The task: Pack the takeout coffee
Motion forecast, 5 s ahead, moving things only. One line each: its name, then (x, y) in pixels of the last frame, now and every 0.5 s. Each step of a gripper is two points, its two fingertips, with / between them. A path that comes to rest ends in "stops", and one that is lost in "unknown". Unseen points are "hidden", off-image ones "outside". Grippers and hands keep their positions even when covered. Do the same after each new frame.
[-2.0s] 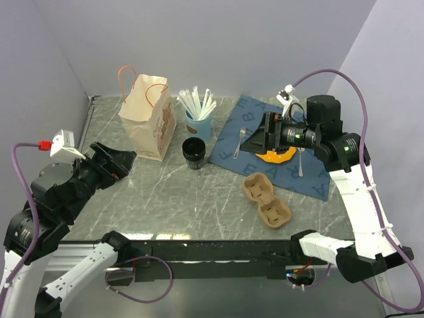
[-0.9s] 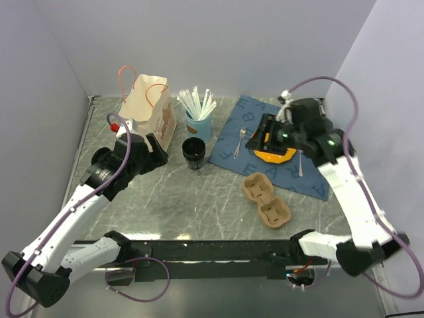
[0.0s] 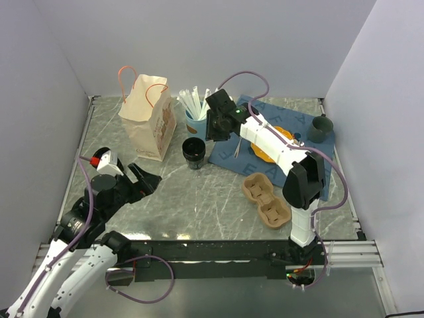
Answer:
robot's left gripper: (143, 185)/(160, 177) (144, 186)/(160, 179) (143, 186)/(160, 178) (144, 186)/(160, 179) (144, 186)/(160, 179) (144, 186)/(161, 179) (144, 186)/(161, 179) (144, 186)/(161, 179) (149, 181)/(165, 172) (163, 153)/(177, 144) (173, 145)/(185, 139)
robot's right gripper: (207, 139)/(214, 140) (203, 147)/(208, 147) (203, 144)/(206, 144) (203, 143)/(206, 143) (205, 143)/(205, 143) (203, 142)/(203, 142) (202, 141)/(202, 141) (202, 139)/(202, 139) stops

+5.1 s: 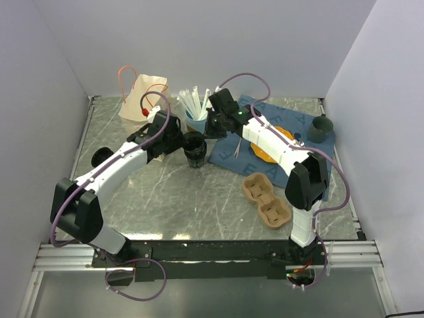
dark plastic cup: (194, 146) (194, 146) (195, 140) (193, 131) (188, 167) (194, 201) (197, 205) stops
robot's left gripper: (175, 147)/(185, 141) (182, 143)/(182, 143) (184, 135)/(184, 135) (182, 124)/(182, 124) (174, 169)/(174, 169) (183, 196)/(184, 195) (164, 167)/(182, 161) (100, 158)/(114, 146) (102, 155)/(111, 146) (104, 154)/(110, 149) (103, 156)/(109, 151)
robot's right gripper: (204, 137)/(204, 137) (204, 138)/(204, 138) (205, 135)/(215, 136) (217, 123)/(238, 126) (236, 154)/(257, 154) (238, 158)/(259, 159) (238, 164)/(259, 164) (238, 167)/(259, 166) (242, 172)/(262, 171) stops

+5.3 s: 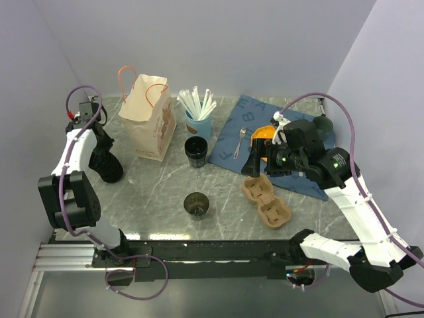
black cup lid: (99, 158) (92, 152) (106, 144) (151, 148) (158, 151) (159, 148) (157, 147) (164, 153) (198, 171) (205, 194) (198, 200)
robot's left gripper: (104, 152)/(106, 150) (97, 145)/(99, 144) (114, 135)/(115, 134) (150, 140)/(150, 139) (154, 147)/(154, 147) (154, 147)/(154, 148) (154, 147)/(154, 147) (156, 149)/(156, 149) (146, 167)/(157, 157) (151, 198)/(163, 186) (156, 201)/(168, 189)
robot's right gripper: (243, 170)/(264, 169) (243, 170)/(264, 169) (240, 172)/(259, 171) (225, 160)/(232, 154) (191, 148)/(199, 154) (169, 151)/(174, 159) (162, 151)/(163, 153) (171, 155)/(171, 155) (217, 161)/(217, 161) (215, 191)/(215, 191) (207, 198)/(207, 198)

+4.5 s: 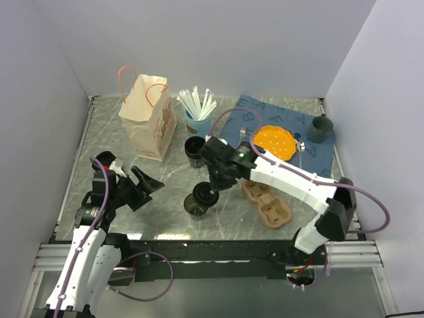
black cup lid: (205, 194) (198, 200) (196, 203) stops
robot's left gripper: (151, 197)/(163, 184) (156, 201)/(167, 189) (159, 201)/(170, 191) (161, 202)/(171, 192) (167, 200)/(176, 192) (176, 203)/(187, 197) (178, 203)/(189, 198) (176, 202)/(188, 198) (175, 202)/(188, 197) (176, 201)/(188, 197) (179, 205)/(191, 200)
robot's right gripper: (216, 190)/(216, 190) (207, 198)/(207, 198) (205, 198)/(205, 198) (204, 198)/(207, 197) (197, 199)/(206, 195) (206, 198)/(214, 196) (203, 201)/(209, 199) (202, 200)/(206, 199) (200, 197)/(205, 196) stops

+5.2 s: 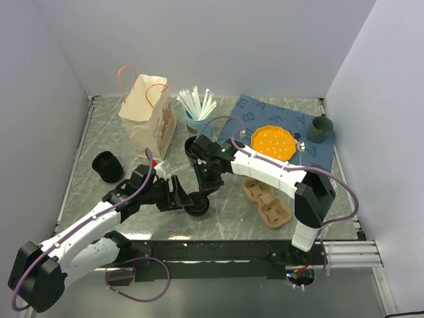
dark plastic cup: (197, 205) (197, 205) (199, 203) (202, 201) (203, 200) (203, 200) (204, 199) (204, 199) (205, 199) (206, 197) (207, 196)
black cup lid: (197, 204) (197, 203) (199, 201) (202, 199) (203, 198) (203, 197) (204, 197) (204, 197) (205, 196) (206, 195) (207, 193)
robot's left gripper: (181, 206)/(193, 203) (184, 207)/(192, 204) (186, 204)/(193, 202) (188, 202)/(196, 199) (190, 202)/(197, 199) (191, 201)/(197, 199) (192, 201)/(197, 199) (192, 201)/(197, 199) (192, 201)/(197, 198) (193, 198)/(199, 196) (195, 196)/(200, 194)
robot's right gripper: (201, 196)/(205, 195) (200, 197)/(205, 196) (199, 190)/(208, 188) (208, 184)/(215, 183) (213, 191)/(217, 190) (212, 190)/(216, 190) (213, 191)/(215, 192) (214, 192)/(214, 192) (214, 192)/(215, 193) (215, 185)/(219, 186) (214, 180)/(218, 181)

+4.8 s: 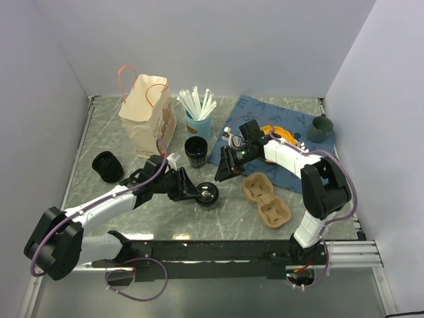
dark plastic cup: (207, 196) (208, 195) (208, 195) (209, 195) (210, 195) (212, 195) (213, 195) stops
black cup lid: (207, 193) (208, 192) (208, 193) (209, 193) (210, 193) (212, 192) (213, 192) stops
robot's left gripper: (194, 197)/(199, 195) (195, 196)/(201, 194) (195, 196)/(201, 194) (195, 197)/(201, 194) (196, 197)/(202, 194) (199, 196)/(204, 193) (200, 195)/(205, 193) stops
robot's right gripper: (215, 179)/(219, 180) (214, 182)/(217, 183) (216, 184)/(217, 184) (217, 185)/(217, 186) (217, 184)/(219, 184) (220, 184)/(225, 185) (224, 186)/(227, 187) (223, 192)/(227, 192) (223, 193)/(224, 193) (224, 193)/(225, 193) (224, 184)/(228, 185)

